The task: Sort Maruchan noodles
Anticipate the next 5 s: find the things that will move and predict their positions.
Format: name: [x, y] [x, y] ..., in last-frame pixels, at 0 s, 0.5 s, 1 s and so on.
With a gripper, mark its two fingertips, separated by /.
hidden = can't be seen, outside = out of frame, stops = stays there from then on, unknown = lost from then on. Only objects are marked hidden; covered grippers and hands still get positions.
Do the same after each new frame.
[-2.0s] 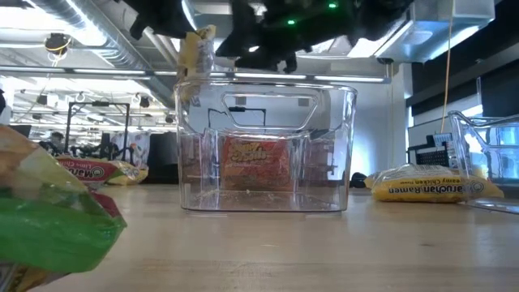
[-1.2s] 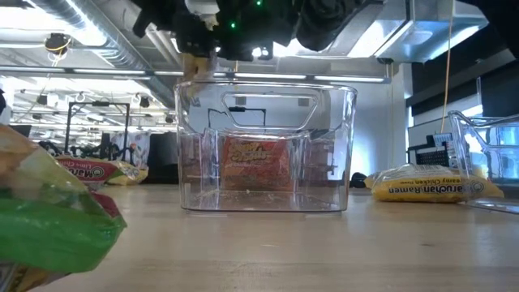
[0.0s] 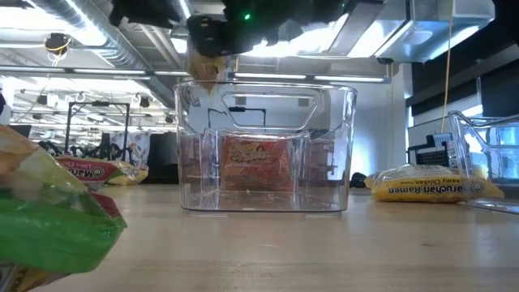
yellow Maruchan ramen packet: [207, 55] [239, 48] [254, 68] [255, 105] [259, 146] [264, 157] [266, 158] stops
clear plastic bin: [265, 146] [265, 146] [265, 146] [265, 146] [265, 146] [272, 148] [280, 148] [288, 148] stops
robot's left gripper: [173, 26]/[179, 21] [147, 54]/[150, 49] [162, 69]/[164, 60] [168, 73]/[169, 64] [171, 81]/[173, 72] [170, 82]/[173, 72] [170, 80]/[171, 69] [168, 77]/[168, 66] [169, 79]/[169, 69] [171, 100]/[172, 91] [170, 106]/[172, 98]
robot's right gripper: [209, 53]/[216, 52] [249, 40]/[253, 40] [266, 40]/[265, 44] [268, 96]/[266, 99] [271, 135]/[269, 136] [272, 146]/[270, 146] [279, 143]/[280, 144] [295, 119]/[293, 123] [335, 83]/[330, 94] [381, 127]/[382, 139] [393, 145]/[397, 164]

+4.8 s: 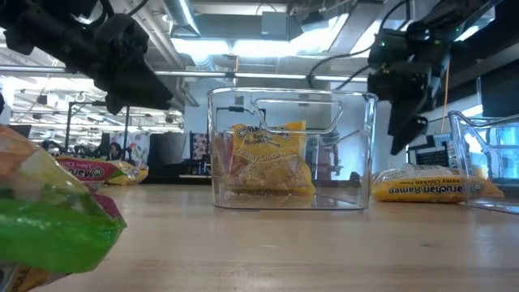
yellow Maruchan ramen packet: [435, 184] [440, 185] [444, 186] [440, 177] [402, 130] [363, 84] [296, 45] [312, 8] [324, 0] hidden hidden
yellow Maruchan ramen packet: [405, 182] [406, 182] [406, 182] [409, 182] [417, 182] [426, 182] stops
robot's left gripper: [170, 106]/[172, 97] [170, 107]/[171, 98] [170, 107]/[171, 99] [170, 107]/[172, 99] [170, 96]/[171, 87] [180, 72]/[181, 57] [190, 51]/[188, 28] [209, 13]/[204, 2] [209, 15]/[206, 9] [207, 17]/outside outside
robot's right gripper: [389, 134]/[393, 151] [397, 166]/[403, 184] [408, 179]/[410, 198] [406, 178]/[405, 184] [392, 136]/[392, 137] [351, 67]/[351, 68] [300, 29]/[300, 30] outside outside outside outside

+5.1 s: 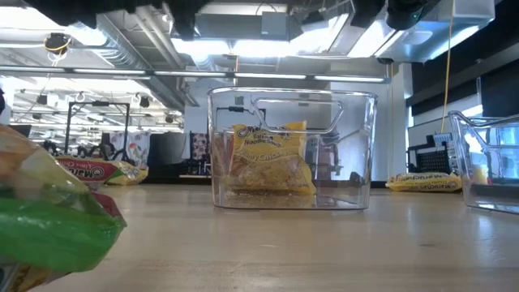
yellow Maruchan ramen packet: hidden hidden hidden hidden hidden hidden hidden [333, 41] [302, 58] [272, 74] [259, 82]
robot's left gripper: outside [272, 0]/outside outside outside outside outside outside [278, 68]/[278, 65] [234, 90]/[235, 90] [234, 84]/[235, 84] [234, 85]/[235, 85]
robot's right gripper: outside outside outside outside outside outside outside outside [286, 1]/[280, 27] [259, 18]/[260, 42] [250, 49]/[252, 70]

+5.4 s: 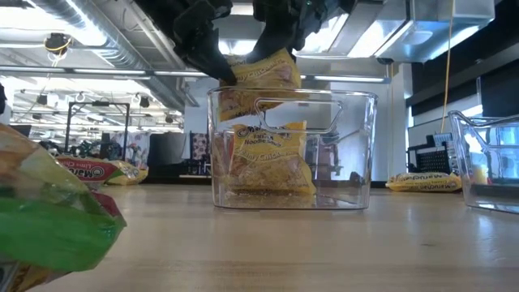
yellow Maruchan ramen packet: [259, 84] [259, 84] [273, 91] [273, 137] [276, 155] stops
yellow Maruchan ramen packet: [426, 182] [426, 182] [426, 182] [426, 182] [426, 182] [426, 182] [426, 182] [426, 182] [426, 182] [425, 182] [418, 173]
robot's left gripper: [234, 81]/[235, 80] [231, 80]/[232, 78] [190, 54]/[189, 48] [187, 56]/[185, 49] [190, 49]/[189, 41] [189, 48]/[186, 39] [192, 63]/[190, 56] [195, 68]/[193, 61] [196, 70]/[195, 63] [197, 72]/[197, 66] [199, 71]/[199, 66]
robot's right gripper: [250, 62]/[251, 74] [251, 66]/[251, 68] [264, 62]/[264, 63] [261, 109]/[261, 109] [268, 125]/[267, 126] [294, 73]/[291, 82] [370, 133]/[375, 132] [400, 163]/[410, 158] [422, 191]/[436, 175] [428, 185]/[431, 179] [422, 167]/[422, 167]

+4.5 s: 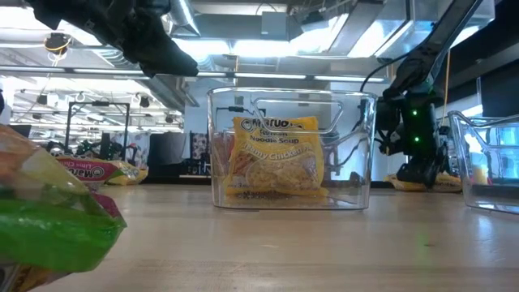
yellow Maruchan ramen packet: [425, 182] [418, 173] [370, 133] [326, 87] [290, 32] [292, 182] stops
robot's left gripper: [197, 72]/[197, 66] [199, 71]/[199, 66] [207, 55]/[210, 46] [211, 53]/[212, 33] [218, 48]/[216, 16] [217, 51]/[220, 18] [213, 51]/[211, 19] [183, 73]/[173, 45] [164, 84]/[150, 54] [167, 85]/[153, 57] [169, 81]/[156, 53]
robot's right gripper: [428, 185]/[431, 179] [422, 167]/[422, 167] [378, 118]/[378, 118] [337, 84]/[337, 84] [313, 17]/[313, 17] outside [301, 39]/[298, 45] [276, 96]/[273, 107] [287, 169]/[284, 172] [286, 175]/[285, 175] [271, 157]/[271, 157]

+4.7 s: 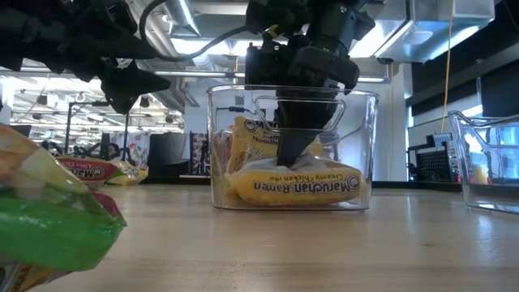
yellow Maruchan ramen packet: [276, 157] [275, 158] [274, 158] [273, 158] [273, 158] [276, 158] [258, 158] [267, 158] [271, 158] stops
yellow Maruchan ramen packet: [293, 182] [288, 180] [283, 178] [283, 178] [285, 179] [294, 181] [262, 174] [237, 150] [229, 143] [225, 141] [225, 141]
clear plastic bin: [292, 148] [292, 148] [292, 148] [292, 148] [293, 148] [302, 148] [279, 146] stops
robot's left gripper: [169, 82]/[156, 54] [169, 82]/[156, 54] [169, 82]/[156, 54] [174, 92]/[164, 68] [185, 122]/[180, 105] [199, 140]/[197, 125] [201, 143]/[198, 129] [200, 143]/[197, 129] [201, 143]/[199, 129] [200, 144]/[199, 129] [194, 146]/[190, 128]
robot's right gripper: [286, 175]/[285, 175] [262, 141]/[262, 141] [296, 110]/[295, 110] [326, 122]/[320, 128] [321, 146]/[320, 148] [338, 185]/[338, 185] [287, 173]/[287, 173] [239, 126]/[239, 126] [198, 108]/[200, 111] [241, 33]/[254, 60] [209, 73]/[244, 98]

